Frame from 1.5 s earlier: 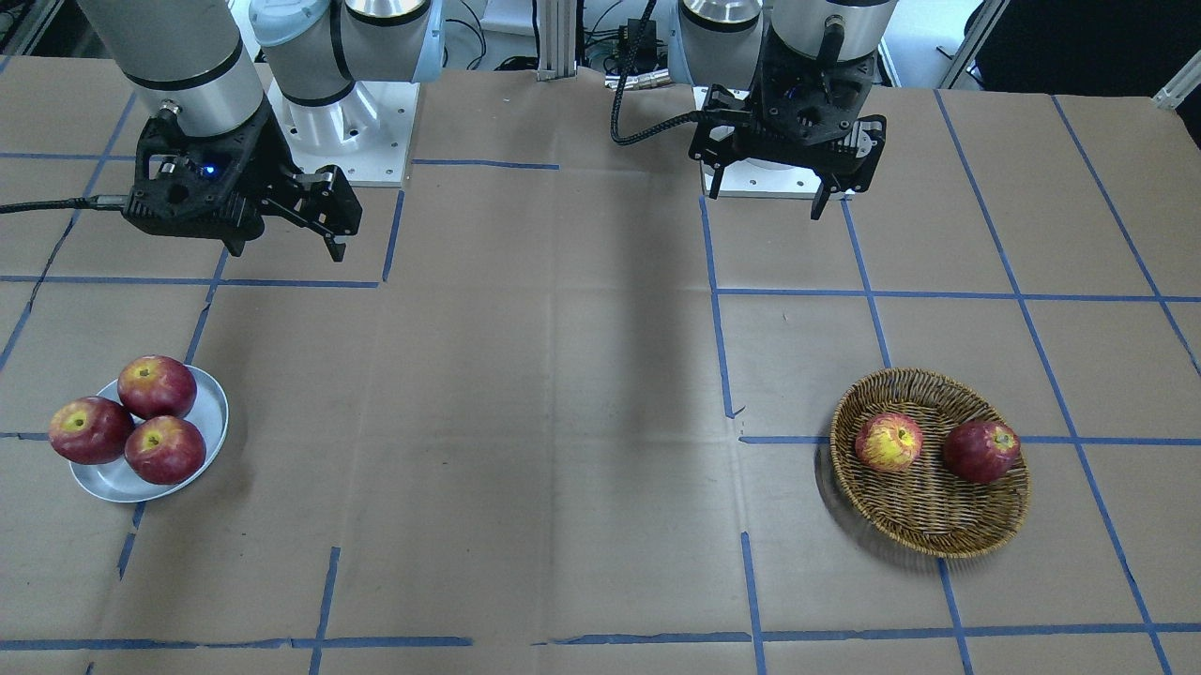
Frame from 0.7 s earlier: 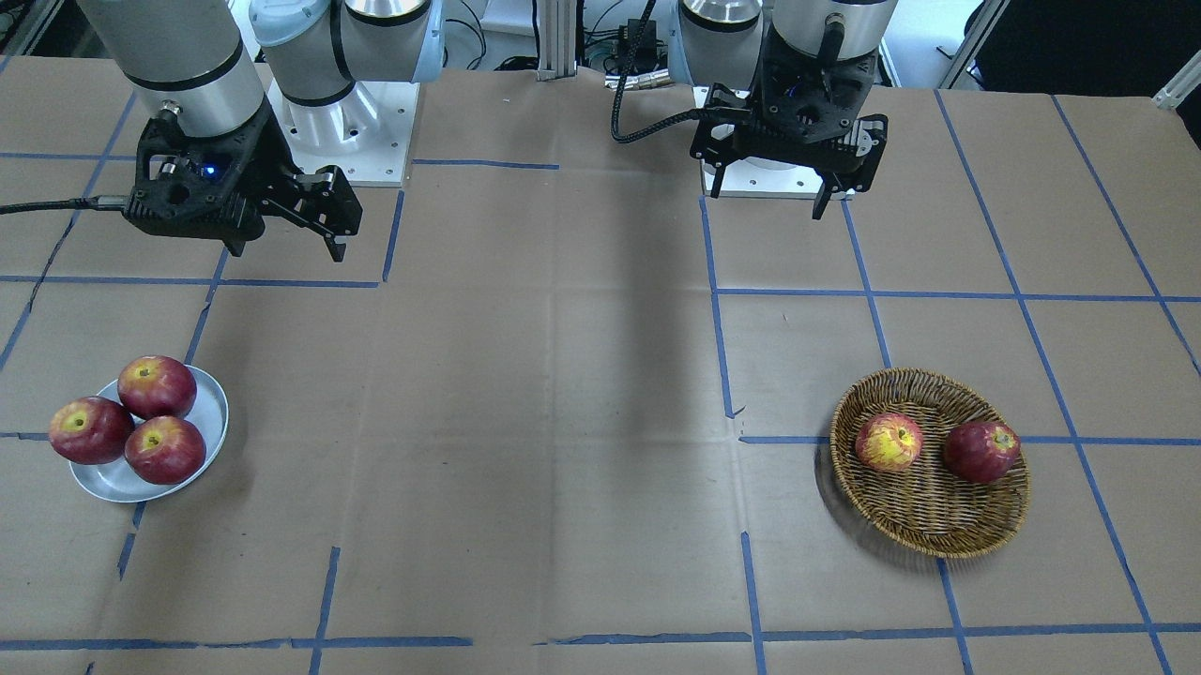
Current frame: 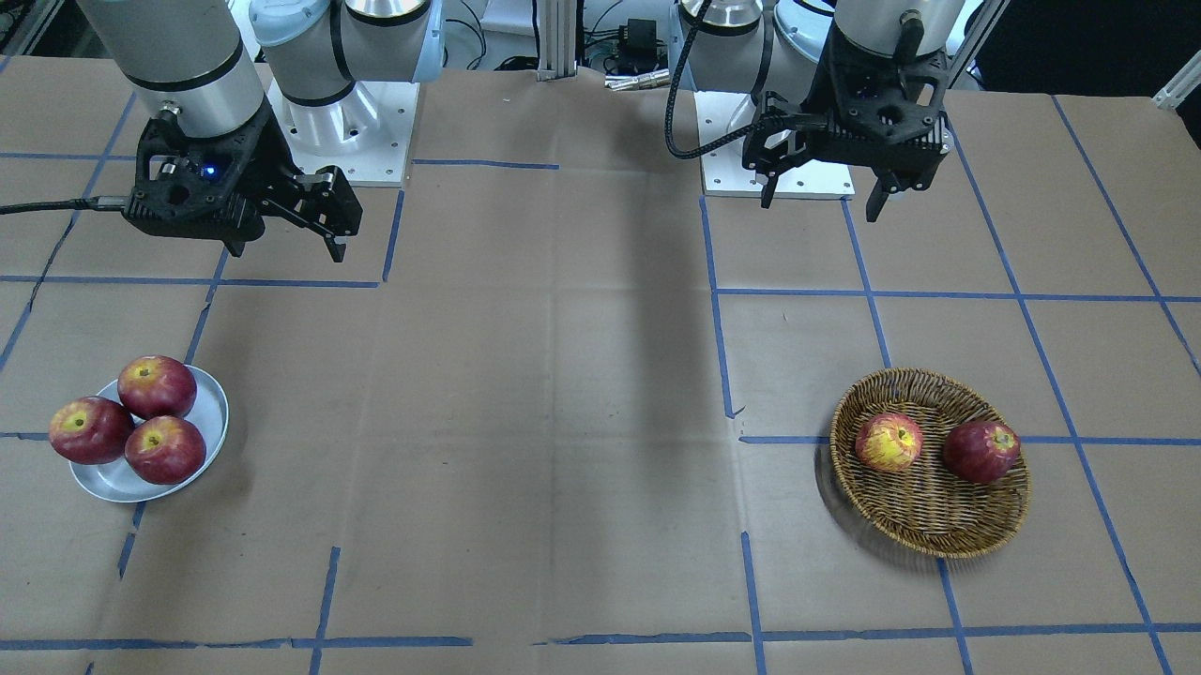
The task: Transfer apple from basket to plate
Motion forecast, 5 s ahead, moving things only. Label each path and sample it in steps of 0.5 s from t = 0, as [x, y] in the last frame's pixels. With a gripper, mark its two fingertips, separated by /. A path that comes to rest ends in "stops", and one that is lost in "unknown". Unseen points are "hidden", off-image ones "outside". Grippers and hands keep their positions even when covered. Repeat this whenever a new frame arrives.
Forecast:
red-yellow apple: [889, 443] [889, 443] [889, 443] [889, 443] [889, 443] [889, 443] [889, 443] [889, 443] [844, 448] [711, 452] [610, 442]
robot's left gripper: [862, 215]/[767, 202] [868, 240]/[778, 227] [909, 320]/[830, 306] [924, 407]/[851, 389] [934, 447]/[863, 432] [923, 456]/[855, 441] [913, 458]/[849, 443] [907, 462]/[860, 451] [890, 467]/[848, 461] [733, 465]/[681, 465] [602, 454]/[554, 455]

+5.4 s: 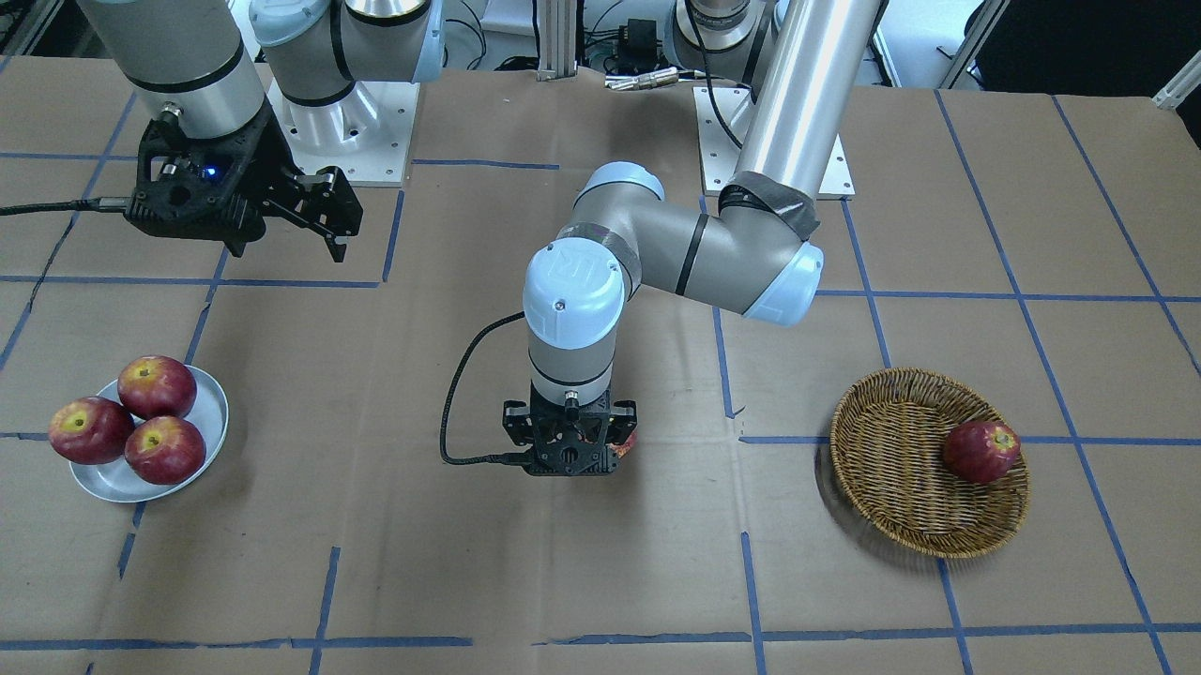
robot's left gripper: [594, 451]/[546, 451] [624, 448]/[562, 448] [646, 434]/[575, 421] [641, 437]/[576, 408] [635, 443]/[577, 404] [629, 455]/[580, 407] [628, 458]/[583, 409] [638, 455]/[588, 405] [739, 399]/[669, 356] [869, 308]/[783, 279] [925, 268]/[834, 253]
robot's right gripper: [339, 255]/[247, 250] [339, 255]/[247, 250] [339, 253]/[248, 248] [346, 253]/[254, 248] [375, 260]/[283, 257] [377, 260]/[284, 257] [376, 259]/[283, 256] [376, 259]/[283, 256] [380, 263]/[288, 260] [434, 299]/[345, 295] [548, 351]/[465, 346]

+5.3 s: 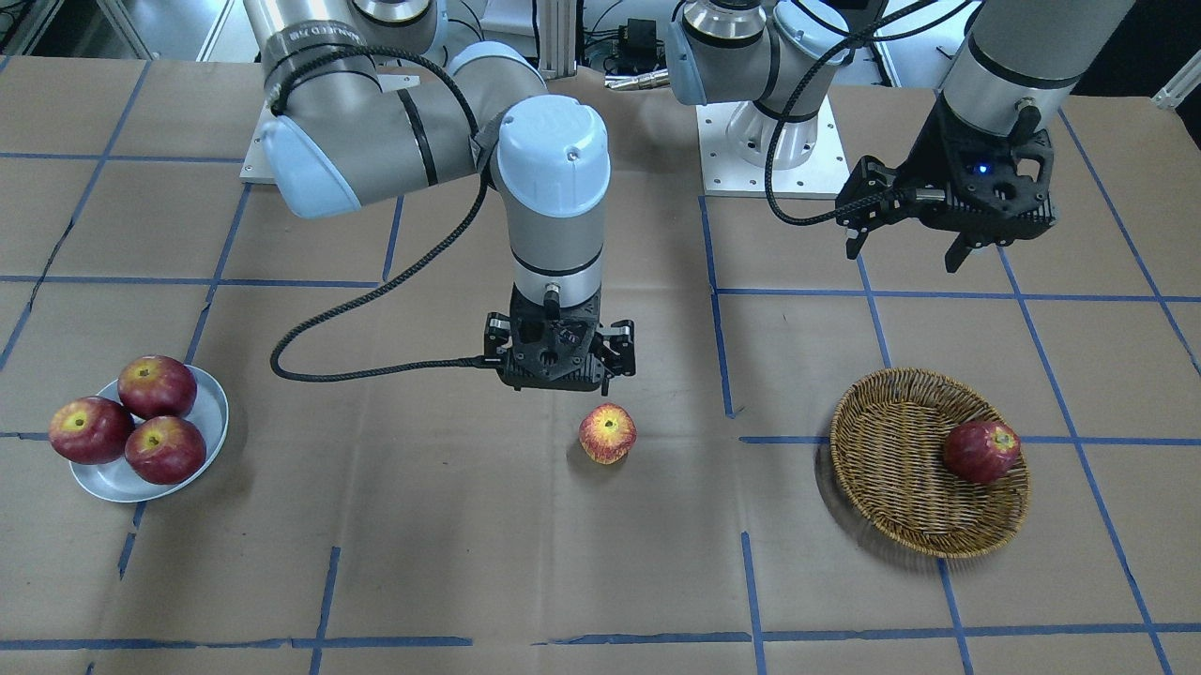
red-yellow apple: [606, 433] [606, 433] [606, 433] [598, 433] [556, 430] [405, 422] [155, 409] [115, 407] stops
robot's left gripper: [943, 266]/[853, 254] [953, 264]/[862, 253] [950, 262]/[860, 254] [950, 268]/[861, 262] [949, 264]/[859, 261] [940, 255]/[853, 260] [914, 257]/[827, 261] [900, 258]/[814, 262] [895, 259]/[809, 262] stops
robot's right gripper: [599, 384]/[521, 379] [638, 425]/[568, 421] [637, 434]/[573, 431] [625, 436]/[578, 434] [568, 431]/[519, 428] [374, 421]/[316, 422] [178, 405]/[118, 413] [147, 391]/[93, 401] [143, 399]/[89, 408] [141, 406]/[88, 415] [149, 405]/[68, 419]

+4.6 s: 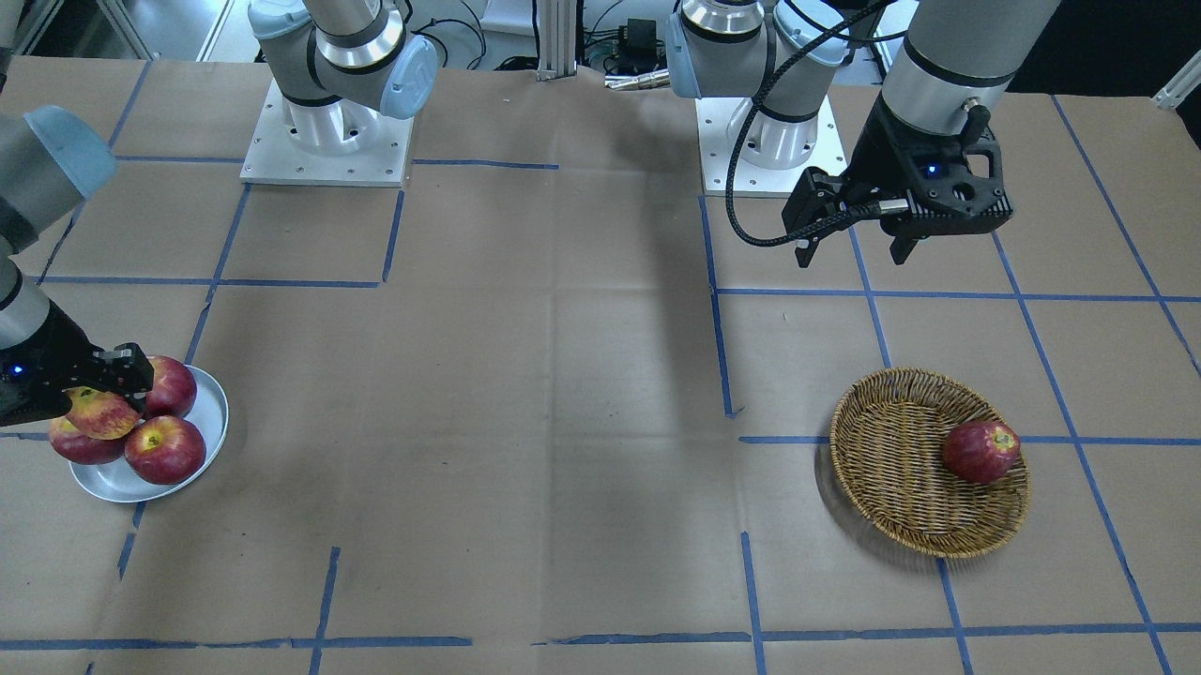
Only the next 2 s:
robot's right gripper: [143, 407]/[89, 416] [144, 406]/[60, 420] [154, 390]/[63, 402] [284, 321]/[197, 324] [331, 257]/[242, 254]

